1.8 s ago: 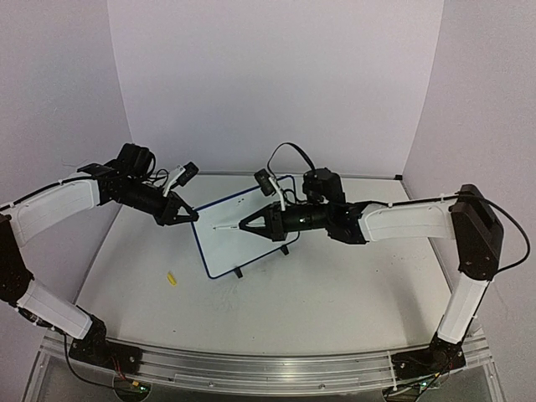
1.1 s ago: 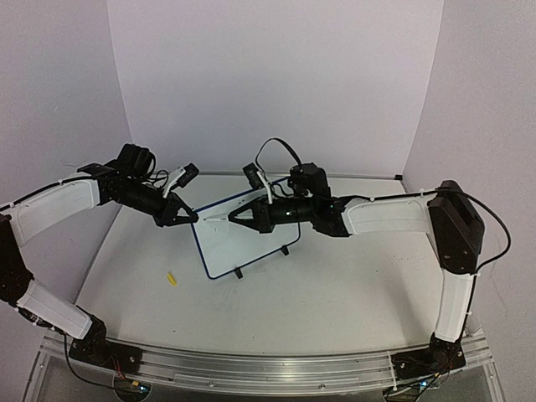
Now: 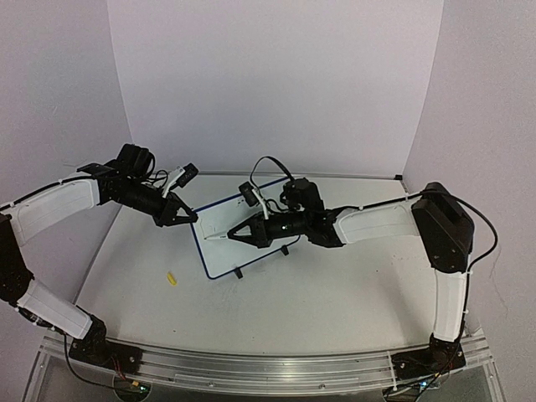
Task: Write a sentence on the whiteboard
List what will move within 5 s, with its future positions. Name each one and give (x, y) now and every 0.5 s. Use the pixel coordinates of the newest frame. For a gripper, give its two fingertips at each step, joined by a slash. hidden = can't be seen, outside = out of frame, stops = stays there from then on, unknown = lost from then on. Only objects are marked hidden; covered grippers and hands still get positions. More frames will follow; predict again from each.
white marker: (227, 235) (228, 223) (225, 219) (225, 222) (228, 225) (226, 227) (227, 227) (230, 226) (233, 225) (232, 226) (233, 231)
right gripper: (228, 232)/(228, 237) (229, 219)/(229, 224) (227, 215)/(227, 220) (226, 218)/(226, 223) (229, 221)/(229, 226) (228, 224)/(228, 229) (229, 224)/(229, 229) (232, 223)/(232, 228) (234, 222)/(234, 227) (233, 222)/(233, 227) (234, 228)/(234, 233)

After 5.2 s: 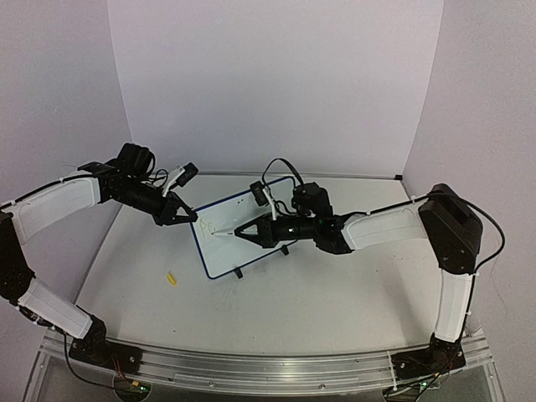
white marker: (234, 233) (235, 226) (234, 223) (235, 219) (240, 216) (243, 217) (242, 217) (239, 217) (239, 219) (241, 222) (244, 225)
right gripper: (234, 230)/(234, 235) (236, 224)/(236, 229) (235, 221)/(235, 226) (237, 216)/(237, 221) (242, 212)/(242, 217) (245, 213)/(245, 218) (244, 214)/(244, 219) (240, 214)/(240, 219) (240, 216)/(240, 221) (242, 219)/(242, 224) (245, 221)/(245, 226)

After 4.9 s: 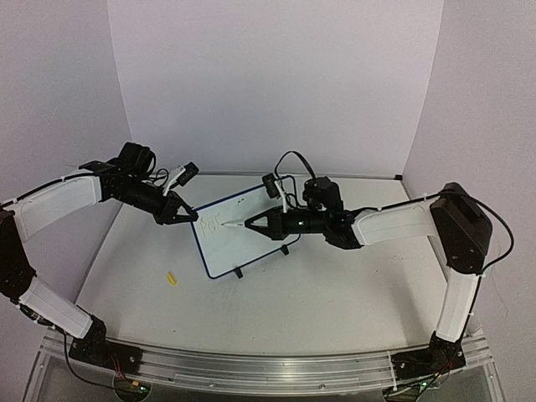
white marker: (244, 224) (244, 225) (243, 224) (242, 223) (248, 214) (249, 219) (250, 224) (252, 217) (248, 210) (246, 217) (247, 226)
right gripper: (245, 221)/(245, 226) (245, 222)/(245, 227) (245, 221)/(245, 226) (244, 219)/(244, 224) (249, 212)/(249, 217) (250, 216)/(250, 221) (250, 220)/(250, 225) (253, 214)/(253, 219) (249, 208)/(249, 213) (247, 214)/(247, 219) (248, 223)/(248, 228)

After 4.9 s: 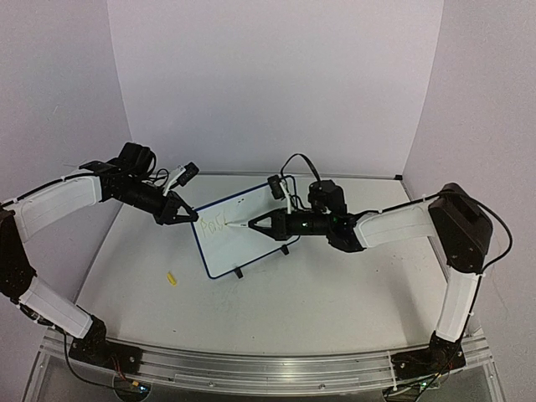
white marker: (247, 224) (249, 230) (255, 225) (262, 220) (260, 219) (257, 219) (256, 219) stops
right gripper: (248, 222)/(248, 227) (249, 227)/(249, 232) (256, 222)/(256, 228) (264, 218)/(264, 223) (262, 217)/(262, 222) (259, 215)/(259, 220) (257, 215)/(257, 220) (256, 217)/(256, 222) (256, 216)/(256, 221) stops

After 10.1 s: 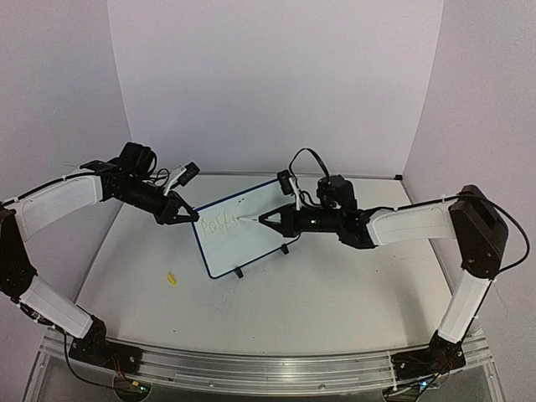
white marker: (258, 219) (256, 216) (259, 223) (260, 225) (261, 222) (263, 216) (265, 211) (265, 214) (263, 214) (265, 219) (265, 222)
right gripper: (259, 217)/(259, 222) (256, 213)/(256, 218) (259, 220)/(259, 225) (260, 222)/(260, 227) (262, 219)/(262, 224) (264, 213)/(264, 218) (267, 208)/(267, 213) (266, 211)/(266, 216) (264, 211)/(264, 216) (265, 216)/(265, 221) (266, 219)/(266, 224)

